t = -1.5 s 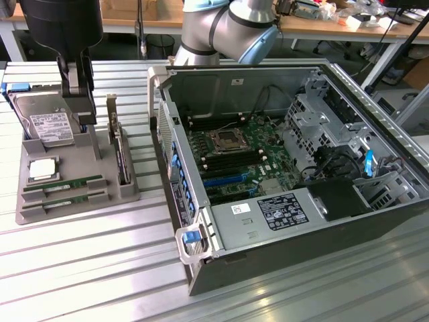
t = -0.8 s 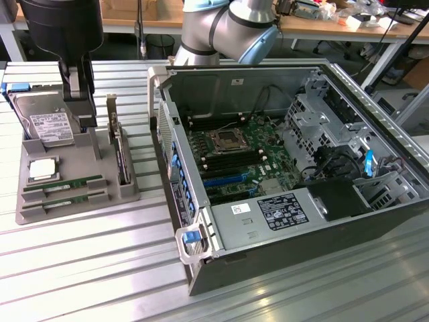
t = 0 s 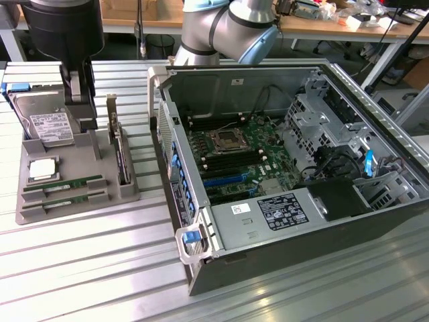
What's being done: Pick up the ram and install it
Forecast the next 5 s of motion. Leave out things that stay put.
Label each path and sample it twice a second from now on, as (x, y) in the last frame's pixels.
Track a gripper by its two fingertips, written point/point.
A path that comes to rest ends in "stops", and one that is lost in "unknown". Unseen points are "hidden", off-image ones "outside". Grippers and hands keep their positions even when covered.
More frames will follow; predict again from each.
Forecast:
gripper: (90, 117)/(90, 127) (90, 119)/(91, 128) (91, 120)/(91, 130) (91, 122)/(91, 131) (91, 123)/(92, 132) (92, 124)/(92, 134) (92, 126)/(92, 135) (92, 127)/(93, 136) (92, 128)/(93, 137) stops

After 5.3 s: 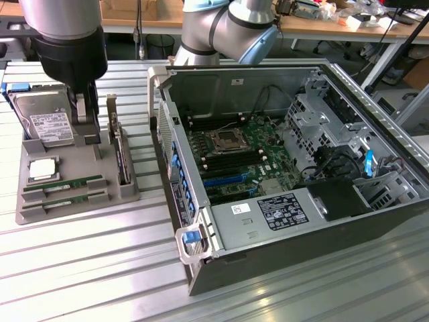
gripper: (93, 131)/(94, 141) (93, 133)/(94, 142) (94, 134)/(94, 143) (94, 135)/(95, 144) (94, 136)/(95, 145) (94, 137)/(95, 146) (95, 138)/(95, 147) stops

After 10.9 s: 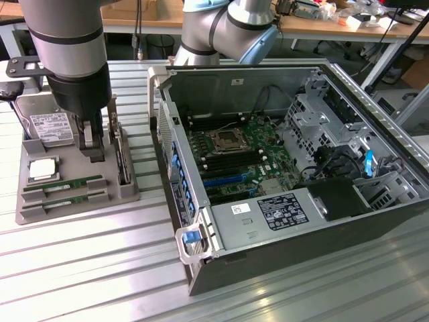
gripper: (98, 150)/(98, 159) (98, 151)/(98, 160) (98, 151)/(99, 160) (97, 152)/(97, 161) (88, 153)/(89, 162) (78, 155)/(79, 164) (75, 155)/(75, 165) (74, 157)/(74, 166) (74, 159)/(74, 169) (74, 161)/(74, 171) (75, 163)/(75, 173)

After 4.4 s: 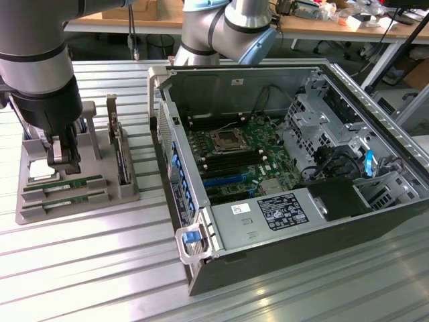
gripper: (74, 161)/(74, 170) (75, 163)/(75, 172) (75, 164)/(75, 173) (75, 165)/(75, 174) (75, 166)/(75, 175) (76, 167)/(76, 176) (76, 168)/(76, 177) stops

